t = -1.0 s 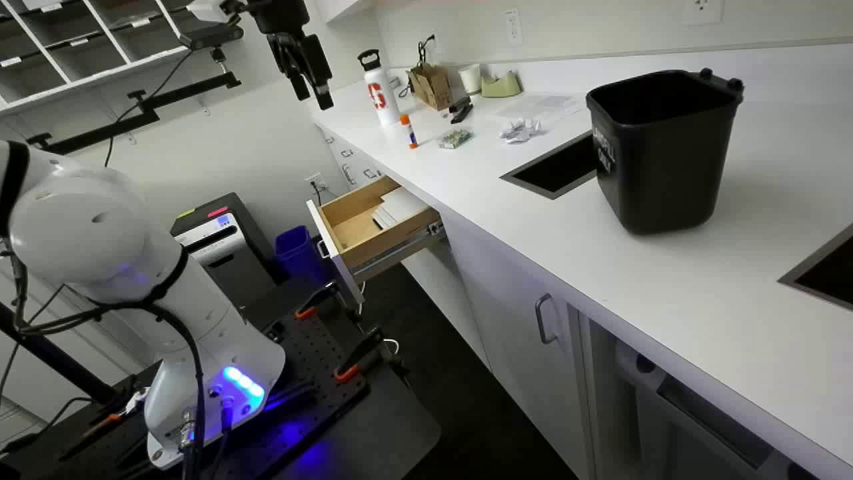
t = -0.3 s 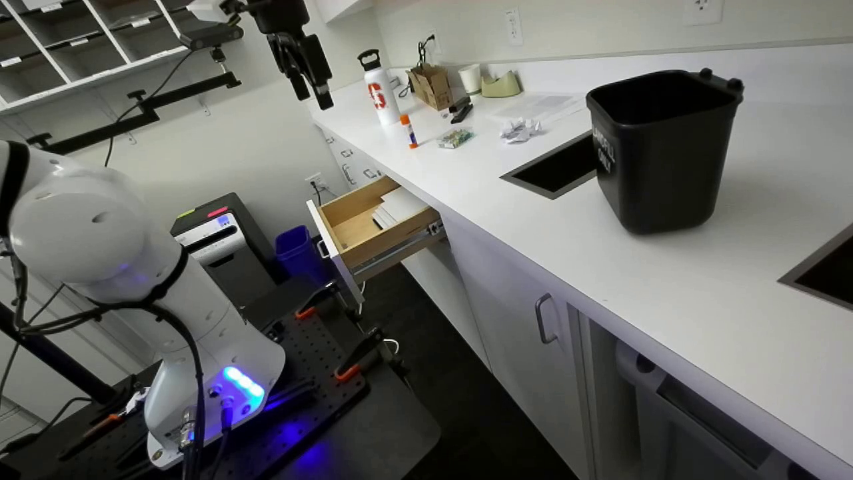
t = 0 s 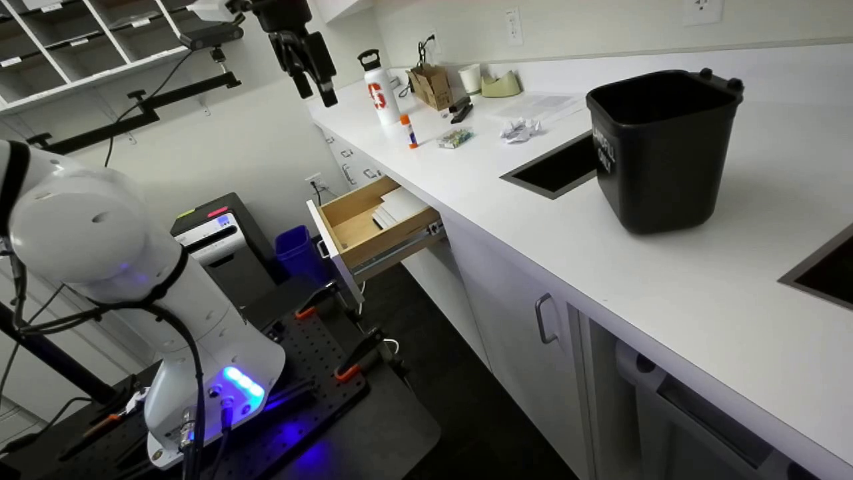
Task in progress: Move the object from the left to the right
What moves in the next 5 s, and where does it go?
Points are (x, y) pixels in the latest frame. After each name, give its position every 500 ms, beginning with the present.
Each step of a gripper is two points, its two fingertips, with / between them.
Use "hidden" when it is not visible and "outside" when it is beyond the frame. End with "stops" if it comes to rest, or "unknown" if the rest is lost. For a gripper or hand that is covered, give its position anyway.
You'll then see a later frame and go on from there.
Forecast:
small clear plastic box: (456, 139) (456, 139) (456, 139) (456, 139) (456, 139) (456, 139) (456, 139) (456, 139) (456, 139) (453, 134) (435, 108)
gripper: (334, 104)/(310, 97) (386, 90)/(359, 92) (406, 92)/(379, 95) (415, 96)/(390, 96) (438, 114)/(418, 111) (454, 123)/(435, 120) (462, 129)/(442, 127) (465, 134)/(444, 133) (465, 140)/(449, 139) (463, 137)/(445, 137) (448, 116)/(426, 120)

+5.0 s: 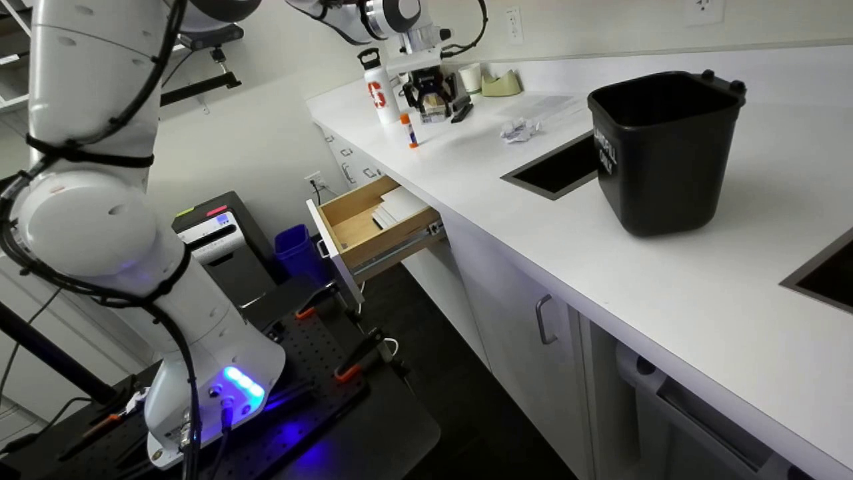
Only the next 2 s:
small clear plastic box: (435, 108) (444, 115) (454, 122) (462, 137) (460, 151)
gripper: (448, 116)/(426, 120) (447, 112)/(424, 117) (467, 123)/(444, 129) (479, 144)/(454, 149) (474, 153)/(447, 158)

